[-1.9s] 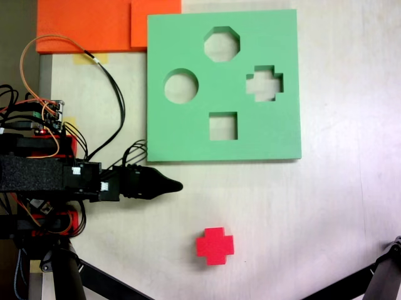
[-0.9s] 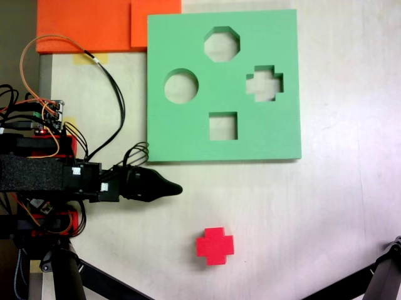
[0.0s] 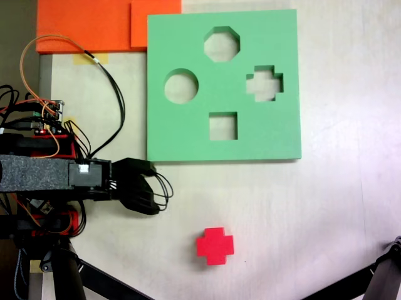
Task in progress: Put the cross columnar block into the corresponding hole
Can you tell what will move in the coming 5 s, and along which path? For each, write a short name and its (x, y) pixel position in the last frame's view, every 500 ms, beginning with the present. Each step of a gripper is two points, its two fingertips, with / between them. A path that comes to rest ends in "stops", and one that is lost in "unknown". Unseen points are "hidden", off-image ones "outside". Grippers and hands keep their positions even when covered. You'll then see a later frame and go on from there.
red cross-shaped block: (215, 246) (215, 246) (215, 246) (215, 246) (215, 243) (213, 242) (214, 222) (206, 139) (230, 107) (241, 98) (253, 87)
black robot gripper: (155, 172)/(157, 211) (157, 169)/(154, 224) (194, 208)/(190, 259) (212, 225)/(209, 277) (216, 227)/(213, 263) (214, 229)/(211, 261) (212, 203)/(207, 239) (197, 122)/(194, 159) (222, 91)/(220, 127) (233, 82)/(232, 117) (246, 72)/(245, 107)

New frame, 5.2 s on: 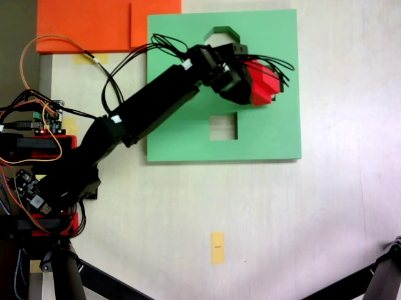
black robot gripper: (252, 68)/(250, 102) (255, 66)/(252, 98) (260, 65)/(259, 99) (262, 64)/(261, 103) (259, 64)/(256, 111) (200, 98)/(218, 151) (169, 168)/(185, 198) (172, 183)/(181, 189) (181, 184)/(182, 183) stops

